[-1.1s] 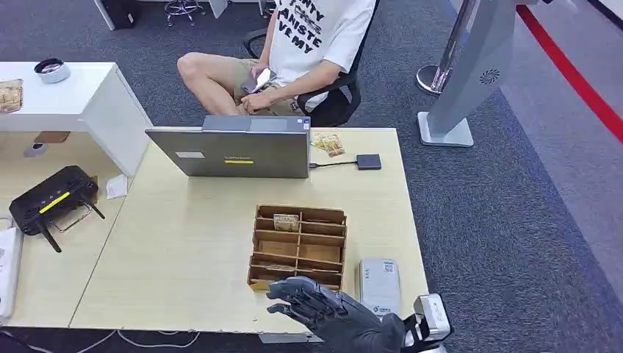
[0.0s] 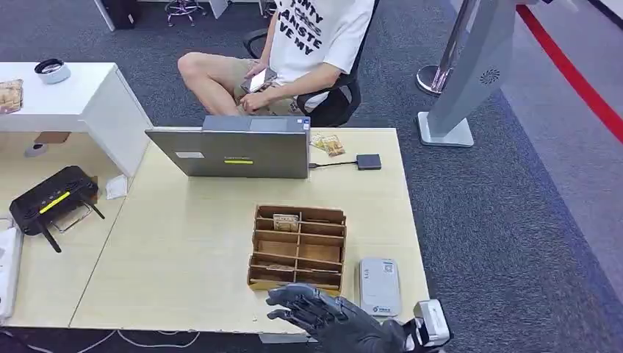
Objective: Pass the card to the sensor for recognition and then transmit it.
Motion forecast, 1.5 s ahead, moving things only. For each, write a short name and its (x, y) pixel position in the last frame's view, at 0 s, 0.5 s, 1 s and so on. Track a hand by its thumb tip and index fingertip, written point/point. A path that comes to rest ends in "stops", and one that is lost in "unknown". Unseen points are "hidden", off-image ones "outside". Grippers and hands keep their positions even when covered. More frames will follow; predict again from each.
black five-fingered robot hand: (268, 316)/(267, 301) (207, 317)/(202, 302) (201, 317)/(195, 303) (194, 315)/(188, 300)

